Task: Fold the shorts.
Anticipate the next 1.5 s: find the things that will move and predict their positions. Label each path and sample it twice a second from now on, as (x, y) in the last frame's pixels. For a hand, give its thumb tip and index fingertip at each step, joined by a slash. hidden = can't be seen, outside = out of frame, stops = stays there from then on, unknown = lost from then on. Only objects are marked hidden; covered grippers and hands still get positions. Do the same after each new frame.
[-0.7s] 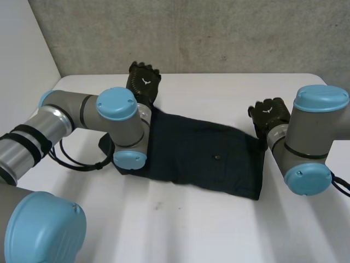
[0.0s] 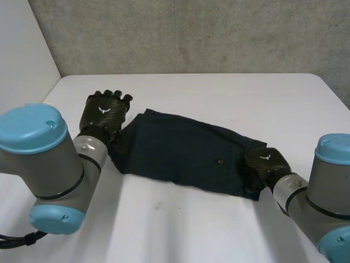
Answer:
dark green shorts: (186, 153) (235, 164) (238, 165) (238, 165)
left robot hand: (124, 149)/(130, 99) (117, 144)/(123, 87) (112, 147)/(117, 89) (115, 148)/(120, 89)
right robot hand: (249, 190)/(243, 166) (276, 180)/(265, 158) (196, 191)/(177, 175) (312, 153)/(294, 126)

